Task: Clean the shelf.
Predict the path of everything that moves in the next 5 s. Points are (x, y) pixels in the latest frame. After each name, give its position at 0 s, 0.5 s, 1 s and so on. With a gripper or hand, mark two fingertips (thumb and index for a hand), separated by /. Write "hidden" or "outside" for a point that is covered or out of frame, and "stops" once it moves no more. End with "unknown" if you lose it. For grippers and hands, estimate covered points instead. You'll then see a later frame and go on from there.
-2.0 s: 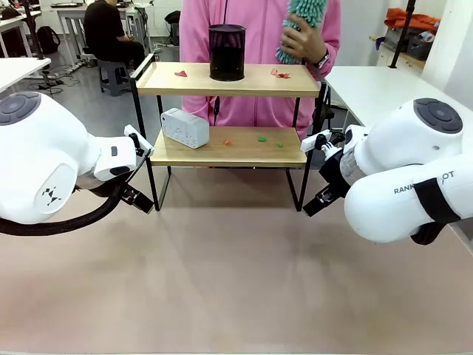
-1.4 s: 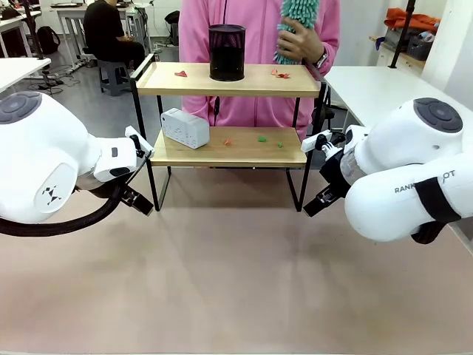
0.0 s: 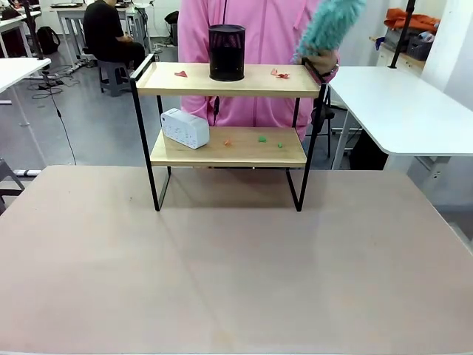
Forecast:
turquoise microfiber duster: (333, 22) (371, 78) (381, 104) (382, 106) (381, 104) (381, 104) (381, 105) (382, 105) (382, 106) (383, 107) (401, 117)
hand on the right: (331, 49)/(307, 48) (341, 81)/(325, 96) (350, 84)/(327, 104) (352, 84)/(329, 106) (350, 84)/(328, 104) (350, 84)/(327, 104) (350, 84)/(327, 104) (350, 84)/(327, 104) (354, 84)/(330, 107) (365, 93)/(337, 125) (346, 129)/(327, 144)
robot's right gripper: outside outside outside (433, 127)/(435, 86) (426, 133)/(427, 94) (403, 141)/(400, 104) (399, 136)/(396, 97) (394, 130)/(392, 101) (391, 120)/(391, 111) (391, 119)/(391, 113) (431, 125)/(431, 119)

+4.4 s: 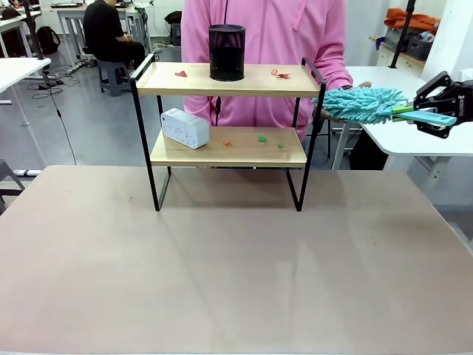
turquoise microfiber duster: (381, 107) (394, 108) (429, 155) (430, 187) (430, 190) (431, 189) (431, 189) (431, 189) (414, 184) (377, 179) (372, 169)
white rounded box: (185, 128) (185, 128) (185, 128) (185, 128) (185, 128) (205, 99) (230, 62) (256, 25) (245, 24) (238, 30) (242, 26)
hand on the left: outside outside outside outside (205, 116)/(183, 111) (222, 93)/(200, 88) (243, 64)/(222, 60) (263, 35)/(243, 31) (256, 36)/(236, 30) (248, 40)/(228, 34) (253, 37)/(233, 32)
hand on the right: (370, 84)/(340, 120) (346, 129)/(327, 144) outside outside outside outside outside (306, 150)/(303, 164) outside outside outside
robot's right gripper: (391, 118)/(391, 113) (409, 121)/(409, 116) outside outside outside outside outside outside outside (449, 209)/(448, 210) (437, 201)/(435, 202)

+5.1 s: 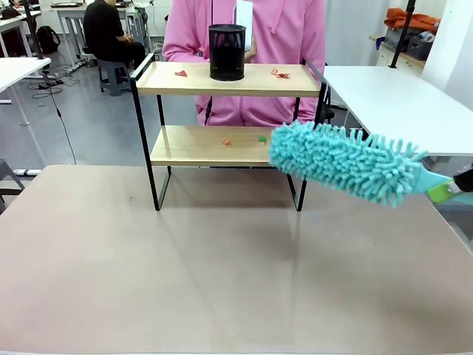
turquoise microfiber duster: (371, 167) (341, 158) (325, 152) (315, 142) (311, 145) (304, 152) (287, 152) (259, 153) (233, 181) (259, 197) (306, 164)
white rounded box: (242, 26) (263, 25) (279, 22) (284, 20) (285, 20) (285, 20) stops
orange paper scrap: (227, 142) (227, 142) (227, 142) (227, 142) (227, 142) (227, 142) (225, 142) (213, 145) (172, 205) hidden (166, 227)
green paper scrap: (262, 139) hidden hidden (262, 139) (262, 139) (262, 139) (256, 138) hidden (174, 217) hidden (188, 231)
small green paper scrap: hidden hidden hidden (280, 145) (278, 145) (274, 145) (262, 145) hidden (186, 231) (185, 238) (185, 238)
hand on the left: (253, 36)/(234, 31) (273, 37)/(253, 27) (289, 33)/(269, 22) (293, 33)/(275, 20) (293, 33)/(275, 20) (293, 33)/(275, 21) (296, 33)/(278, 21) stops
robot's right gripper: (432, 198)/(431, 199) (377, 181)/(374, 182) (351, 173)/(347, 174) (336, 166)/(331, 166) (327, 171)/(322, 170) (321, 177)/(316, 177) (301, 177)/(296, 176) (273, 176)/(268, 176) (258, 195)/(255, 196) (305, 221)/(304, 223) (333, 205)/(333, 206)

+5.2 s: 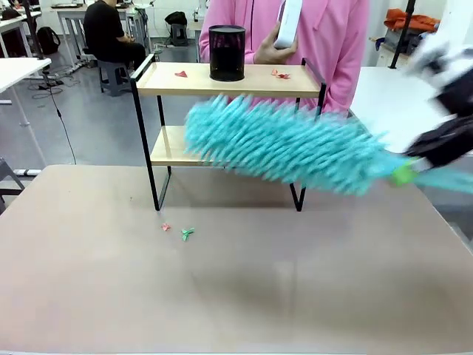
turquoise microfiber duster: (325, 151) (379, 135) (433, 119) (443, 115) (443, 113) (443, 112) (443, 112) (441, 75) (372, 57) (339, 52) (330, 54)
white rounded box: (289, 21) (288, 21) (286, 21) (256, 50) (219, 88) (181, 125) stops
black mesh pen holder: (227, 53) (227, 53) (227, 53) (227, 53) (227, 53) (227, 53) (256, 16) (259, 12) (244, 18) (238, 17) (239, 10)
hand on the left: (297, 35)/(279, 23) (296, 35)/(278, 23) (294, 35)/(276, 23) (283, 34)/(253, 17) (269, 34)/(225, 9) (255, 33)/(197, 1) (269, 11)/(247, 1) (271, 7)/(259, 0) (255, 12)/(243, 4) (249, 10)/(238, 5) (250, 4)/(241, 2)
robot's right gripper: (401, 175)/(404, 175) outside (472, 154)/(470, 149) outside outside outside outside (467, 107)/(466, 102) (356, 71)/(353, 67) (353, 82)/(349, 78) (337, 82)/(333, 80)

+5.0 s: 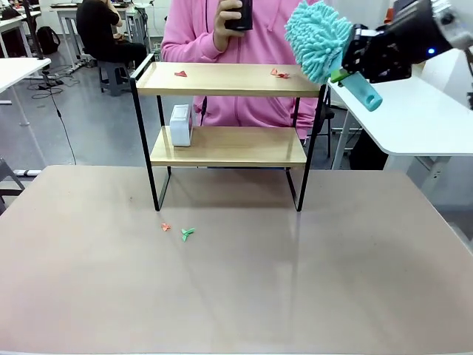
turquoise microfiber duster: (330, 54) (313, 60) (290, 70) (242, 71) (230, 80) (246, 96) (268, 93) (331, 34) (445, 34) (448, 75) (451, 115)
black mesh pen holder: (239, 10) (262, 9) (279, 9) hidden hidden hidden (282, 12) hidden (282, 12) stops
red paper scrap: (181, 73) (181, 73) (181, 73) (179, 74) (188, 111) (205, 172) (219, 221) stops
red and pink paper scrap: (280, 74) (274, 74) (259, 73) (208, 75) (179, 119) (170, 189) (163, 246) stops
hand on the left: (250, 4)/(241, 2) (272, 4)/(267, 1) (288, 4)/(284, 1) (291, 5)/(286, 2) (292, 5)/(285, 2) (292, 5)/(285, 1) (293, 5)/(284, 0) outside (293, 5)/(284, 0) stops
robot's right gripper: (337, 82)/(333, 80) (323, 83)/(318, 81) (300, 95)/(295, 93) (254, 97)/(249, 95) (236, 102)/(232, 101) (288, 121)/(286, 120) (309, 122)/(309, 120) (395, 51)/(399, 44) outside (443, 149)/(443, 144) (471, 144)/(471, 138)

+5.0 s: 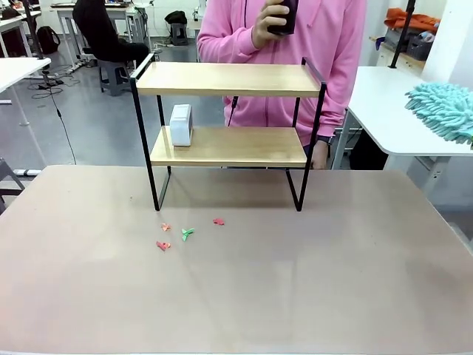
turquoise microfiber duster: (451, 115) (450, 84) (450, 52) (437, 43) (406, 68) (381, 106) (362, 163) (344, 220) (346, 217) (346, 221) (346, 223)
robot's left gripper: outside outside outside outside outside/(20, 128) (5, 118)/(51, 132) (73, 160)/(133, 172) (80, 192)/(147, 201) (79, 192)/(146, 202) (79, 192)/(146, 202) (97, 195)/(157, 207)
robot's right gripper: (471, 144)/(471, 138) (469, 144)/(469, 138) outside outside outside outside outside (465, 219)/(471, 216) (457, 219)/(462, 216) stops

